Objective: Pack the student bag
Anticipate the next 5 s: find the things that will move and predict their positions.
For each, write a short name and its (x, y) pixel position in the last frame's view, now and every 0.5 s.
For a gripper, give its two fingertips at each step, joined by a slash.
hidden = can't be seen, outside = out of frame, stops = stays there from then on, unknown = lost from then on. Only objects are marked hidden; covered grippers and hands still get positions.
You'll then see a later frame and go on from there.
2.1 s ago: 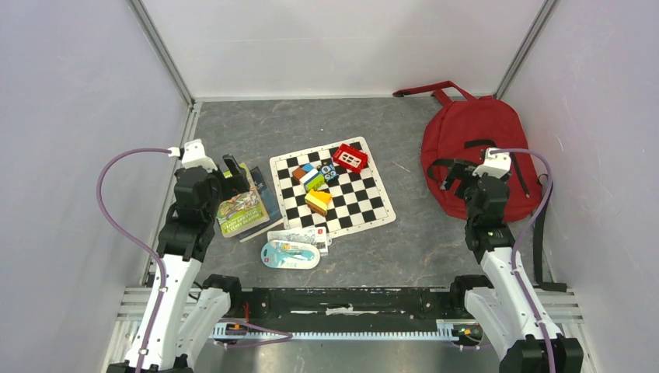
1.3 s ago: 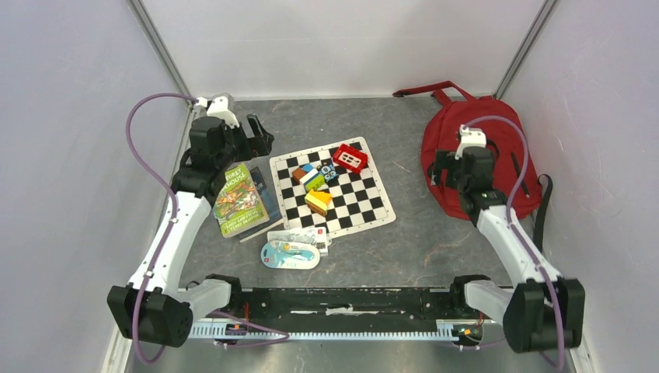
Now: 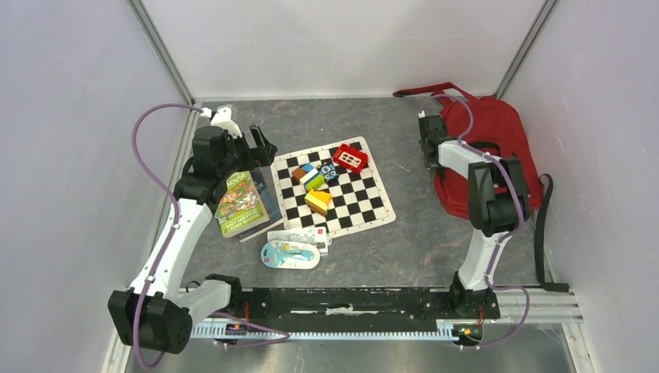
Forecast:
red backpack: (486, 157) (460, 156) (408, 159) (375, 159) (379, 169) (375, 179) (359, 162) (342, 160) (341, 157) (353, 151) (370, 142)
robot's left gripper: (249, 152)/(275, 148) (269, 146)/(291, 147) (297, 156)/(317, 167) (302, 128)/(324, 144) (303, 124)/(324, 143) (312, 121)/(329, 138) (315, 156)/(315, 156) (309, 163)/(309, 163) (300, 154)/(300, 154) (297, 151)/(297, 151) (312, 152)/(312, 152)
robot's right gripper: (440, 164)/(440, 164) (415, 139)/(415, 139) (392, 148)/(392, 148) (396, 142)/(396, 142) (390, 154)/(390, 154) (387, 162)/(387, 162) (402, 138)/(403, 137) (399, 151)/(427, 138) (402, 165)/(430, 150) (404, 177)/(419, 169) (444, 118)/(444, 118)

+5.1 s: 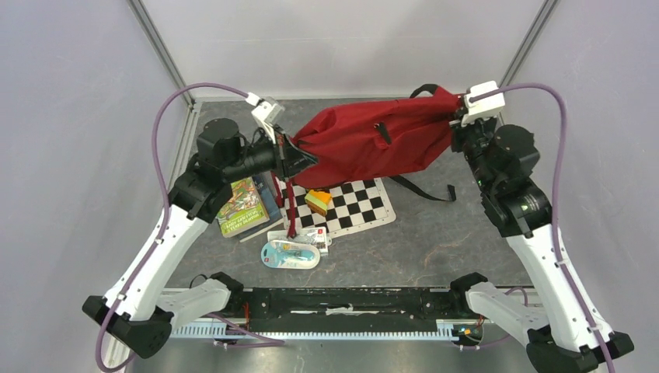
red backpack: (373, 140) (416, 173) (412, 205) (399, 217) (398, 217) (398, 217) (398, 217) (396, 219) (392, 221) stops
blue correction tape pack: (290, 254) (288, 267) (288, 267) (285, 269) stops
robot's left gripper: (318, 158)/(318, 158) (375, 216)/(375, 216) (379, 239)/(379, 239) (323, 231)/(349, 234) (315, 191)/(338, 191) (323, 198)/(338, 200) (331, 207)/(335, 207) (332, 211)/(332, 211) (331, 220)/(331, 220) (331, 220)/(332, 220) (328, 214)/(331, 213)
robot's right gripper: (455, 109)/(455, 109) (480, 102)/(480, 102) (432, 131)/(434, 130) (405, 147)/(428, 136) (375, 179)/(392, 169) (360, 187)/(370, 179) (360, 187)/(365, 183) (358, 190)/(361, 187) (357, 193)/(358, 192) (347, 202)/(347, 202) (340, 216)/(340, 216)

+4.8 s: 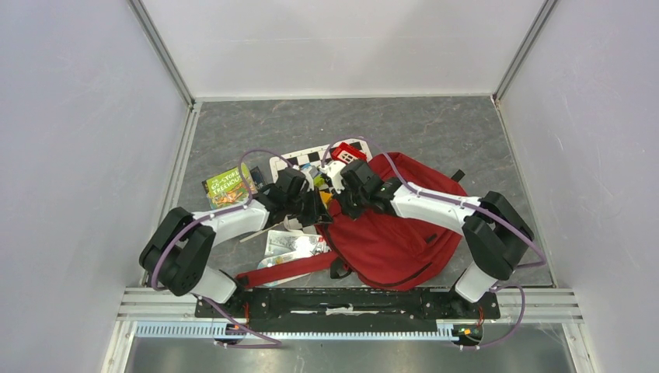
robot's left gripper: (331, 220)/(331, 220) (318, 209)/(333, 207) (320, 199)/(340, 200) (333, 196)/(352, 198) (342, 195)/(352, 196) (350, 197)/(350, 197) (353, 200)/(353, 200) (348, 195)/(348, 195) (331, 183)/(346, 182) (309, 212)/(330, 212) (318, 217)/(332, 217)
robot's right gripper: (342, 212)/(342, 212) (341, 213)/(341, 213) (344, 213)/(344, 213) (347, 213)/(347, 213) (347, 213)/(347, 213) (347, 213)/(347, 213) (339, 218)/(339, 218) (326, 232)/(326, 232) stops

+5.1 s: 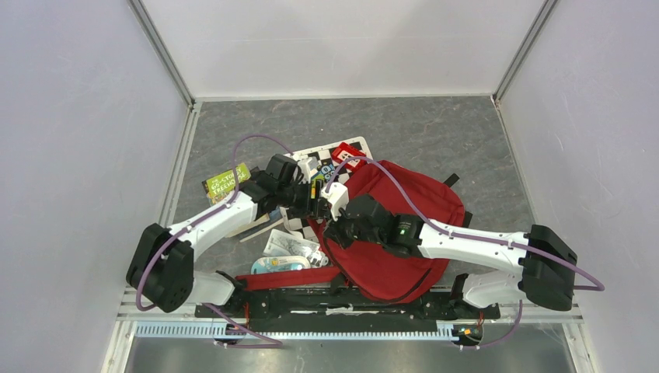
red backpack: (392, 231) (392, 231) (399, 222) (398, 216) (396, 211) (394, 207) (395, 206) (396, 205) (392, 199) (388, 194) (388, 194)
robot's left gripper: (320, 217)/(333, 217) (331, 217)/(331, 217) (339, 193)/(339, 193) (341, 169)/(341, 169) (326, 156)/(345, 155) (316, 187)/(338, 185) (334, 213)/(348, 208) (347, 208)/(347, 208) (334, 191)/(334, 191) (320, 184)/(337, 183) (326, 215)/(344, 214)
robot's right gripper: (323, 233)/(323, 233) (323, 235)/(323, 235) (321, 232)/(321, 232) (332, 231)/(332, 231) (339, 239)/(339, 239) (335, 232)/(335, 232) (335, 234)/(335, 234) (342, 237)/(342, 237) (345, 244)/(345, 244) (349, 250)/(349, 250) (343, 247)/(343, 247)

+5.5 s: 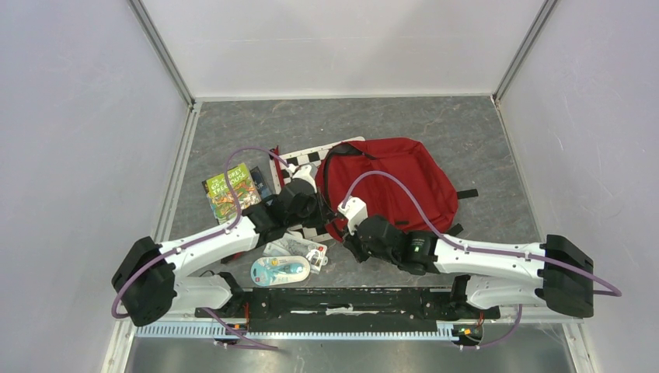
robot's left gripper: (335, 215)/(335, 215) (331, 211)/(331, 211) (319, 206)/(319, 206) (297, 202)/(320, 198) (249, 170)/(275, 164) (244, 176)/(270, 170) (244, 178)/(271, 172) (268, 179)/(292, 177) (308, 191)/(327, 191) (309, 195)/(309, 195) (304, 200)/(305, 200)
robot's right gripper: (344, 243)/(344, 243) (366, 227)/(366, 227) (385, 236)/(385, 236) (368, 231)/(388, 218) (324, 212)/(348, 196) (319, 196)/(334, 187) (326, 197)/(340, 188) (339, 197)/(339, 197) (351, 193)/(351, 193) (415, 184)/(415, 184) (427, 200)/(429, 199)

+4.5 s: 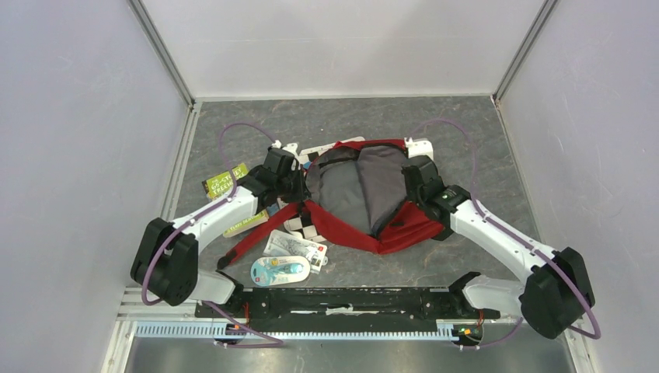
robot's left gripper: (309, 195)/(309, 195) (303, 200)/(305, 200) (286, 194)/(312, 192) (245, 187)/(271, 179) (198, 199)/(220, 181) (214, 207)/(229, 194) (227, 201)/(236, 195) stops
robot's right gripper: (416, 185)/(416, 185) (427, 200)/(429, 199) (419, 197)/(445, 195) (401, 180)/(430, 175) (307, 190)/(329, 173) (256, 207)/(273, 193) (258, 210)/(275, 199) (259, 207)/(273, 201) (263, 199)/(266, 198) (261, 199)/(264, 198) (254, 200)/(263, 198)

